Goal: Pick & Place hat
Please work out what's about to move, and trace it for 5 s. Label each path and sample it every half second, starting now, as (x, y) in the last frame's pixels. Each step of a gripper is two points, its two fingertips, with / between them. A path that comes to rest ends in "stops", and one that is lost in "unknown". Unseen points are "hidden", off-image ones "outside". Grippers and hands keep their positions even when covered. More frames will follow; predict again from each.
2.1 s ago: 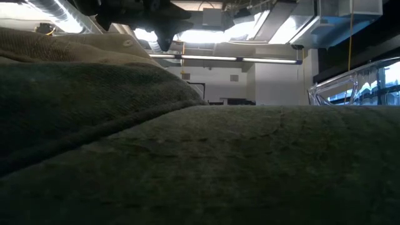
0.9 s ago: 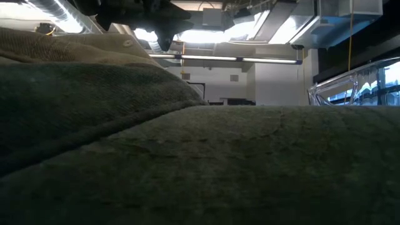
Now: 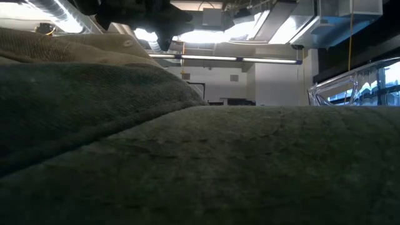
robot's left gripper: (194, 28)/(193, 20) (194, 29)/(193, 21) (188, 12)/(186, 3) (161, 43)/(159, 35) (118, 77)/(114, 68) (87, 84)/(77, 67) (44, 117)/(25, 106) (40, 142)/(26, 141) (24, 153)/(11, 154) (31, 146)/(28, 146) (112, 98)/(111, 98)
robot's right gripper: outside outside outside (252, 41)/(251, 52) (254, 37)/(256, 45) (253, 42)/(256, 49) (254, 44)/(256, 50) (255, 44)/(256, 50) (255, 46)/(257, 51) (255, 46)/(257, 51) (246, 28)/(249, 36)

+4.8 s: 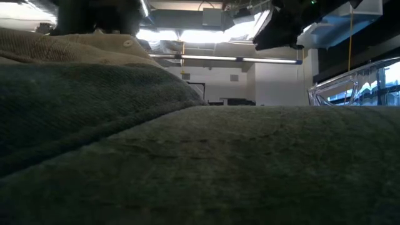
tan baseball cap: hidden hidden (221, 76) (233, 73) (230, 74) (232, 74) (230, 73) (232, 74) (234, 71) (258, 49) (285, 25)
robot's left gripper: (69, 120)/(67, 119) (165, 59)/(165, 59) (209, 44)/(209, 44) (223, 33)/(224, 32) (225, 31)/(225, 30) (223, 33)/(223, 32) (223, 33)/(223, 32) (223, 33)/(223, 32) (223, 32)/(224, 31) (217, 21)/(218, 20) (212, 27)/(214, 24)
robot's right gripper: (253, 43)/(256, 49) (244, 14)/(245, 27) (241, 1)/(242, 16) (242, 2)/(239, 19) (236, 21)/(235, 34) (228, 25)/(228, 40) (230, 27)/(231, 35) (229, 28)/(228, 35) (228, 35)/(228, 36) (245, 18)/(245, 19) outside

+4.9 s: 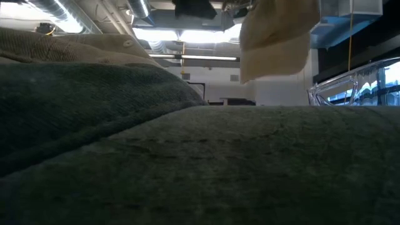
tan baseball cap: (277, 32) (320, 5) (366, 29) (383, 67) (378, 72) (379, 72) (379, 72) (380, 75) (391, 88) (394, 89) (398, 91)
robot's left gripper: (213, 18)/(214, 16) (217, 31)/(218, 28) (219, 27)/(220, 23) (220, 25)/(221, 22) (220, 25)/(221, 21) (220, 25)/(221, 22) (220, 25)/(221, 21) (217, 31)/(218, 27) stops
robot's right gripper: outside outside outside outside outside (356, 10)/(368, 18) outside (390, 57)/(359, 69) outside/(396, 97) outside (379, 71)/(372, 71)

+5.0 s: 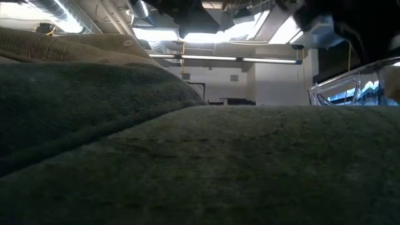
tan baseball cap: (68, 56) (68, 56) (68, 56) (68, 56) (68, 56) (68, 56) (68, 56) (66, 57) (61, 60) (61, 63) (80, 69)
dark green baseball cap: (181, 150) (181, 150) (181, 150) (181, 150) (181, 150) (181, 150) (181, 150) (181, 150) (181, 150) (179, 150) (166, 149)
robot's left gripper: (216, 32)/(217, 28) (211, 31)/(212, 28) (181, 19)/(181, 14) (145, 38)/(145, 33) (119, 83)/(120, 79) (109, 90)/(107, 84) (106, 85)/(96, 68) (82, 110)/(65, 91) (66, 133)/(57, 126) (58, 130)/(58, 130) (94, 105)/(94, 105)
robot's right gripper: (379, 71)/(372, 71) (341, 18)/(340, 29) (275, 17)/(270, 30) (253, 48)/(249, 58) (250, 55)/(246, 63) stops

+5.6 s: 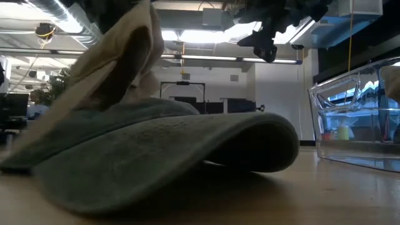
tan baseball cap: (103, 76) (155, 80) (181, 81) (210, 79) (217, 77) (218, 76) (219, 74) (253, 31) (302, 49) (351, 67) (380, 81)
dark green baseball cap: (150, 149) (199, 142) (207, 141) stops
robot's left gripper: (150, 55)/(150, 55) (171, 47)/(171, 47) (183, 46)/(183, 46) (198, 34)/(198, 34) (201, 29)/(201, 29) (202, 27)/(202, 27) (202, 27)/(202, 27) (193, 16)/(196, 14) (193, 19)/(197, 17) stops
robot's right gripper: (240, 25)/(239, 44) outside/(223, 27) (209, 18)/(214, 44) (207, 19)/(215, 42) (216, 27)/(221, 40) (219, 30)/(219, 32) (222, 28)/(223, 30) outside outside outside outside

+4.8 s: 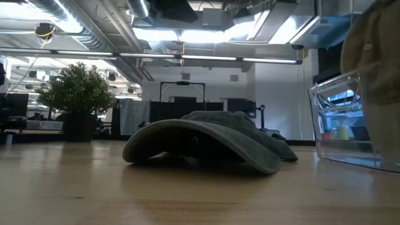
tan baseball cap: (380, 78) (380, 87) (381, 95) (384, 105) stops
dark green baseball cap: (210, 141) (210, 141) (210, 141) (210, 141) (210, 141) (210, 141) (210, 141) (210, 141) (208, 140) (204, 139) (201, 139)
robot's left gripper: (193, 21)/(197, 20) (194, 21)/(197, 19) (193, 21)/(197, 19) (194, 21)/(197, 19) (194, 21)/(197, 19) (193, 22)/(196, 20) (201, 21)/(200, 15) (208, 73)/(210, 68) (194, 124)/(198, 121) (178, 141)/(181, 140) (173, 157)/(175, 157)
robot's right gripper: outside (386, 6)/(390, 8) outside outside outside (356, 13)/(374, 25) outside (271, 11)/(273, 31) (272, 29)/(274, 47) (262, 41)/(266, 57) (258, 58)/(263, 72)

